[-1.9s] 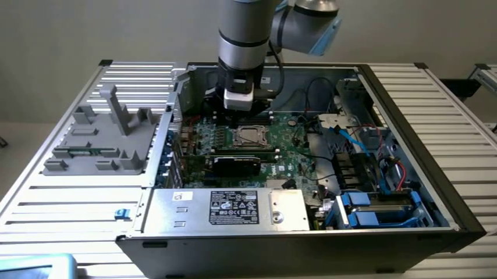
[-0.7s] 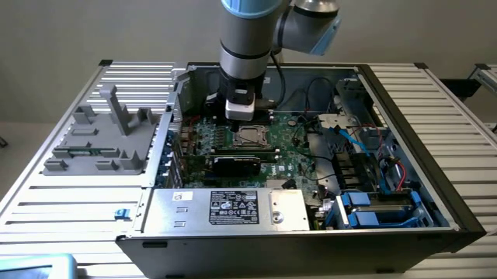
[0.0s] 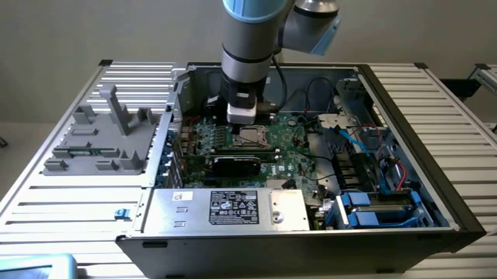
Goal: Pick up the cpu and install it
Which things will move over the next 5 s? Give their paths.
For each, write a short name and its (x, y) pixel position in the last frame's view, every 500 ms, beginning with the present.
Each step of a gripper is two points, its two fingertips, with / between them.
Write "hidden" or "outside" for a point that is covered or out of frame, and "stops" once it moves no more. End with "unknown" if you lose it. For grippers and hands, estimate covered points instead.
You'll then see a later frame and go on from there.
gripper: (236, 132)/(237, 132) (236, 134)/(237, 134) (236, 136)/(236, 136) (235, 136)/(235, 136) (234, 138)/(235, 138) (234, 139)/(234, 139) stops

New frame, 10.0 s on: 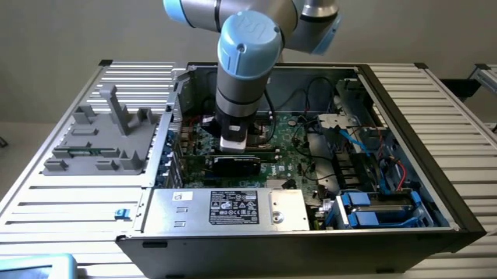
gripper: (229, 143)/(229, 143) (229, 143)/(229, 143) (229, 144)/(229, 144) (229, 144)/(230, 144) (229, 144)/(230, 144) (229, 144)/(230, 144) (229, 144)/(230, 144) (229, 144)/(230, 144) (229, 144)/(230, 144) (229, 139)/(230, 139) (229, 132)/(229, 133)

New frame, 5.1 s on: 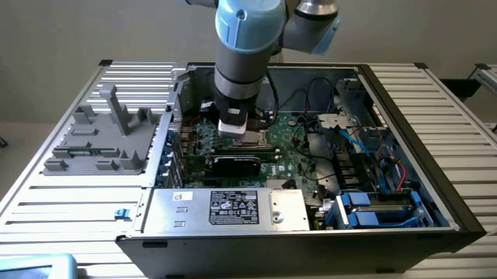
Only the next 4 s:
gripper: (229, 131)/(229, 131) (229, 124)/(230, 124) (230, 116)/(230, 116) (230, 112)/(231, 112) (231, 113)/(231, 113) (233, 115)/(233, 115) (237, 114)/(237, 114) stops

